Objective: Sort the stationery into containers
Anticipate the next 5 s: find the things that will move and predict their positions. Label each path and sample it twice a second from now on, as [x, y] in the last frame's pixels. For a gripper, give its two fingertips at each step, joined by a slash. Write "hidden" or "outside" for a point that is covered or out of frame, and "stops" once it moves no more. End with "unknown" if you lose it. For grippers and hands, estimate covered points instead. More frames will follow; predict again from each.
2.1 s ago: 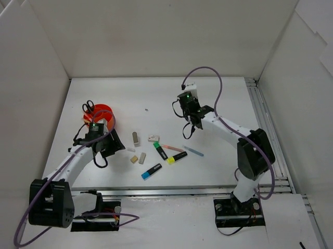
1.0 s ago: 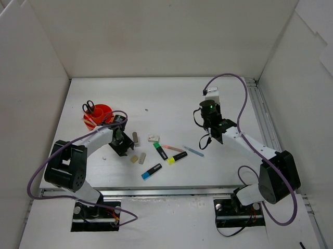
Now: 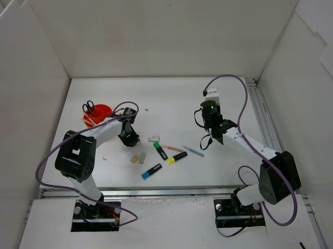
purple pen: hidden hidden [193, 98] [188, 117] [182, 133] [180, 137] [177, 140] [175, 143] [176, 144] [179, 143] [173, 165]
clear pen cap: hidden hidden hidden hidden hidden hidden hidden hidden [171, 150] [173, 150] [168, 173]
robot's left gripper: [134, 145]/[134, 145] [143, 145]/[144, 145] [155, 138]/[155, 138] [159, 145]/[160, 145] [165, 151]/[165, 151] [167, 153]/[167, 154] [167, 152]/[167, 153] [168, 154]/[168, 154] [171, 152]/[171, 152] [176, 144]/[176, 144] [184, 118]/[185, 118]
robot's right gripper: [211, 113]/[212, 113] [211, 114]/[211, 114] [199, 106]/[200, 105] [186, 118]/[186, 118] [185, 132]/[185, 131] [179, 138]/[179, 137] [178, 141]/[177, 141] [176, 144]/[176, 144] [176, 145]/[176, 144] [181, 141]/[180, 141] [176, 164]/[175, 164]

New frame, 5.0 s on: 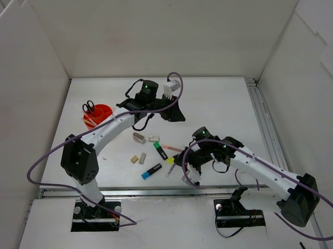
purple pen: [173, 167] [165, 129] [159, 111] [157, 114] [155, 115] [154, 114] [153, 113] [152, 112] [151, 111] [155, 112] [159, 114]
clear pen cap: [168, 174] [160, 128] [154, 107] [157, 117] [158, 121] [157, 121] hidden hidden hidden hidden hidden
robot's left gripper: [183, 118]/[184, 119] [140, 106]/[156, 111] [135, 104]/[150, 108] [141, 99]/[155, 101] [146, 99]/[155, 99] [152, 99]/[152, 99] [152, 98]/[152, 98] [150, 97]/[151, 97] [149, 96]/[150, 96] [155, 99]/[155, 99] [162, 103]/[162, 104]
robot's right gripper: [175, 164]/[175, 163] [168, 123]/[168, 123] [159, 109]/[159, 109] [154, 110]/[154, 110] [154, 113]/[154, 113] [152, 114]/[153, 114] [152, 114]/[154, 113] [148, 117]/[154, 112] [148, 118]/[149, 117] [153, 117]/[153, 116] [157, 120]/[157, 120]

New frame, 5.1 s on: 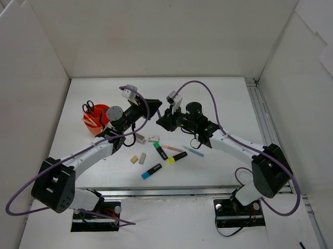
purple pen: [159, 114] [160, 114] [162, 108] [167, 97] [175, 90] [166, 109] [158, 119] [129, 114] hidden [91, 121] [91, 121]
clear pen cap: hidden hidden hidden [167, 89] [179, 83] [166, 101] [157, 111] hidden hidden hidden hidden
robot's left gripper: [162, 104]/[163, 104] [163, 104]/[164, 105] [162, 107]/[163, 107] [165, 109]/[167, 110] [161, 122]/[172, 131] [151, 112]/[164, 122] [160, 115]/[162, 116] [141, 106]/[142, 106] [90, 112]/[91, 111] [82, 112]/[82, 112] [82, 121]/[90, 115]
robot's right gripper: [157, 121]/[157, 120] [158, 120]/[159, 119] [160, 119]/[161, 118] [161, 106]/[162, 105] [168, 94]/[169, 93] [161, 116]/[161, 115] [155, 128]/[156, 127] [154, 129]/[163, 116] [167, 129]/[179, 118] [170, 128]/[183, 118] [174, 132]/[187, 121]

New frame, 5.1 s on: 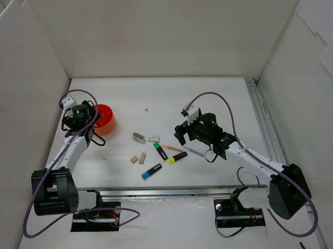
orange pen: [172, 148] [172, 148] [172, 148] [171, 147] [163, 135] [152, 129] [152, 128] [140, 123] [101, 116] [85, 119] [86, 119]
robot's left gripper: [81, 123]/[92, 114] [83, 120]/[98, 110] [86, 128]/[102, 118] [83, 129]/[100, 119] [101, 121]/[118, 115] [134, 115]/[145, 115] [145, 118]/[148, 118] [146, 117]/[147, 117] [91, 109]/[92, 108] [79, 119]/[80, 118] [79, 117]/[80, 116]
robot's right gripper: [175, 134]/[188, 123] [169, 146]/[178, 134] [169, 148]/[175, 140] [169, 147]/[169, 146] [159, 133]/[160, 132] [150, 128]/[150, 128] [148, 125]/[149, 124] [143, 129]/[152, 119] [166, 136]/[178, 128] [178, 139]/[191, 131] [180, 143]/[193, 136]

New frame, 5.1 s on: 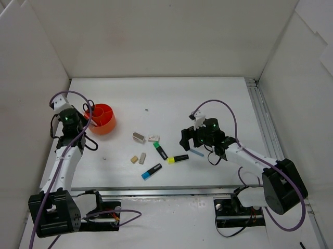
light blue pen: [193, 151] [193, 151] [193, 151] [193, 151] [192, 151] [187, 150] [175, 142] [159, 135] [152, 132] [139, 123] hidden
robot's left gripper: [79, 116]/[80, 116] [82, 116]/[83, 116] [76, 120]/[91, 109] [73, 119]/[89, 108] [72, 122]/[89, 111] [88, 120]/[104, 113] [131, 120]/[144, 118] [144, 120]/[155, 119] [150, 120]/[151, 120] [134, 115]/[135, 115] [83, 104]/[84, 103]
robot's right gripper: [180, 143]/[193, 136] [183, 142]/[197, 136] [189, 150]/[204, 149] [187, 150]/[201, 148] [189, 151]/[192, 150] [190, 152]/[191, 152] [169, 138]/[169, 138] [156, 132]/[157, 132] [148, 127]/[149, 127] [141, 133]/[152, 123] [163, 136]/[174, 128]

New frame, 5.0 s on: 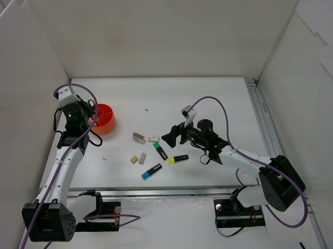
black highlighter with blue cap: [151, 172] [151, 172] [151, 172] [151, 172] [151, 172] [151, 171] [148, 166] [150, 159] [142, 141] [135, 132] [115, 118]
robot's left gripper: [84, 104]/[85, 103] [77, 108]/[78, 108] [79, 110]/[83, 107] [76, 121]/[90, 109] [94, 143]/[109, 133] [97, 147]/[111, 137] [98, 145]/[113, 136] [113, 140]/[126, 135] [129, 133]/[139, 132] [138, 130]/[139, 130] [115, 113]/[116, 113]
robot's right gripper: [162, 137]/[173, 129] [173, 134]/[186, 127] [178, 137]/[192, 130] [178, 144]/[191, 135] [157, 168]/[162, 151] [154, 177]/[156, 160] [149, 168]/[150, 165] [148, 160]/[149, 157] [140, 142]/[143, 139] [140, 140]/[142, 137] [143, 143]/[156, 130]

